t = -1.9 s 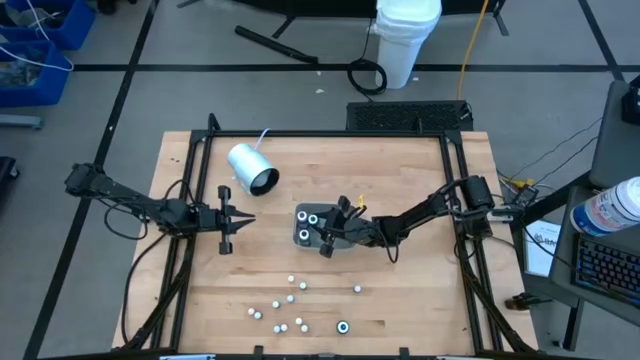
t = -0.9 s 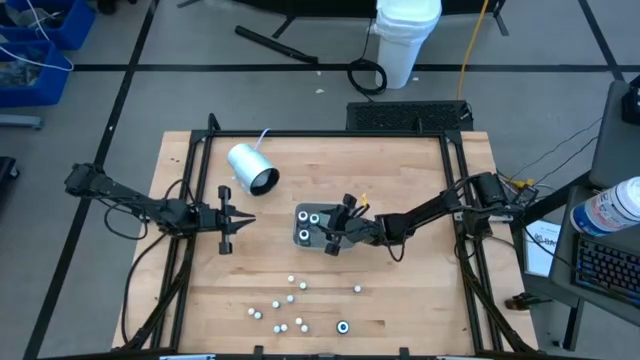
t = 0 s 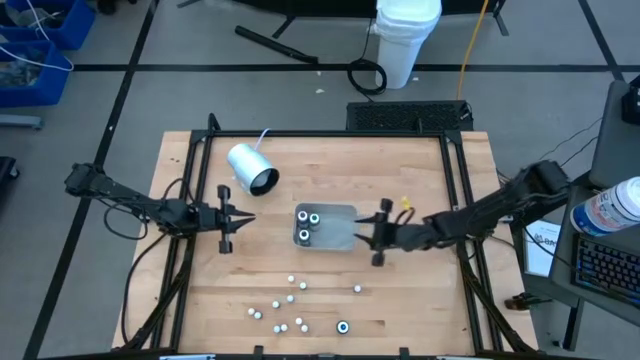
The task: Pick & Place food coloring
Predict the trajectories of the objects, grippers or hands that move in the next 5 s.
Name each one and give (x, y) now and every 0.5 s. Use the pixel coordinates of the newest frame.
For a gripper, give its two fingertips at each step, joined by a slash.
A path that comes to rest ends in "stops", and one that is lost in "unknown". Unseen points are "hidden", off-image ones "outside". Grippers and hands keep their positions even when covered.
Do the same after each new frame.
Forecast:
robot's left gripper: (256, 215)/(256, 218) (256, 214)/(256, 217) (257, 215)/(257, 218) (258, 217)/(258, 220) (258, 215)/(258, 218) (259, 201)/(260, 203) (292, 227)/(293, 230) (331, 281)/(330, 285) (352, 310)/(349, 333) (355, 316)/(352, 339) (347, 320)/(344, 341)
robot's right gripper: (353, 232)/(355, 221) (370, 224)/(370, 224) (371, 227)/(371, 227) (377, 234)/(377, 234) (382, 224)/(382, 224) (393, 225)/(393, 225) (395, 213)/(395, 213) stops

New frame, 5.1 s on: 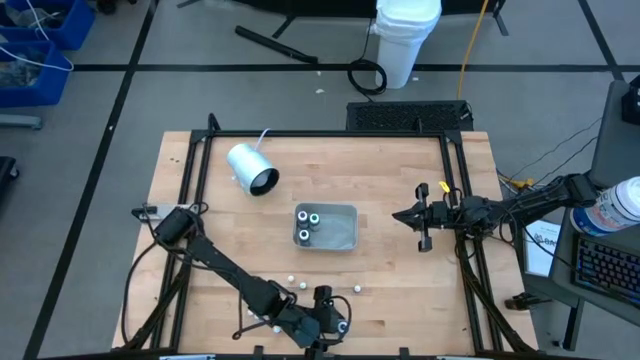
blue food coloring bottle: (342, 327) (342, 327) (342, 327) (342, 327) (342, 327) (336, 327) (320, 316) (320, 304) (329, 275) (324, 258) (321, 249)
robot's left gripper: (346, 319)/(344, 341) (347, 319)/(345, 340) (348, 315)/(346, 336) (347, 314)/(345, 335) (347, 324)/(345, 334) (341, 320)/(339, 330) (325, 308)/(323, 318) (326, 295)/(325, 305) (335, 266)/(336, 276) (328, 248)/(331, 258) (321, 240)/(324, 249)

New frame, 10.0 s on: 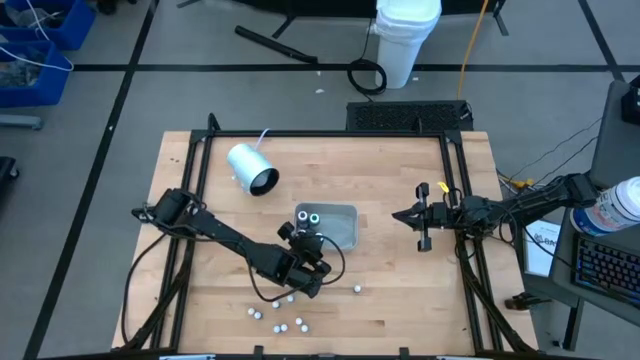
robot's left gripper: (315, 235)/(320, 242) (313, 235)/(322, 246) (312, 236)/(320, 248) (304, 235)/(313, 247) (251, 221)/(259, 234) (267, 248)/(267, 248) (264, 262)/(264, 262) (264, 245)/(264, 245) (243, 236)/(243, 236) stops

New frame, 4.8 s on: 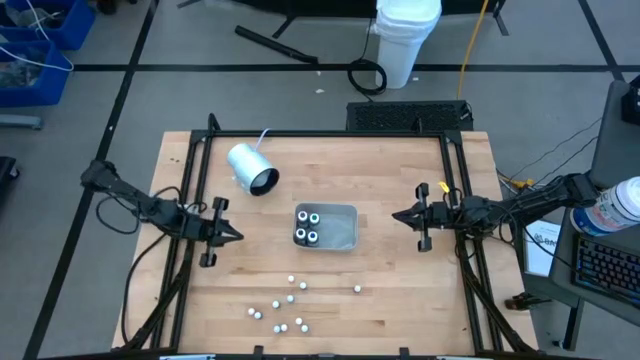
robot's left gripper: (245, 239)/(245, 240) (244, 237)/(244, 239) (247, 229)/(246, 231) stops
robot's right gripper: (392, 216)/(392, 216) (389, 219)/(389, 219) (371, 258)/(371, 258) (356, 277)/(355, 271) (365, 296)/(361, 283) (360, 292)/(357, 279) (359, 296)/(355, 283) stops

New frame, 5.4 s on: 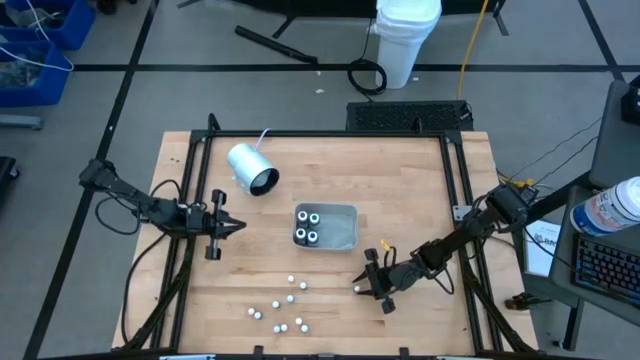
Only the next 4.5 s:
small white-capped bottle: (357, 289) (356, 288) (352, 286) (338, 265) (328, 234) (327, 230) stops
robot's right gripper: (355, 294)/(352, 284) (353, 291)/(352, 285) (350, 292)/(349, 287) (335, 266)/(334, 262) (325, 227)/(325, 224) (323, 231)/(323, 228) (321, 231)/(322, 228) (323, 228)/(324, 225) stops

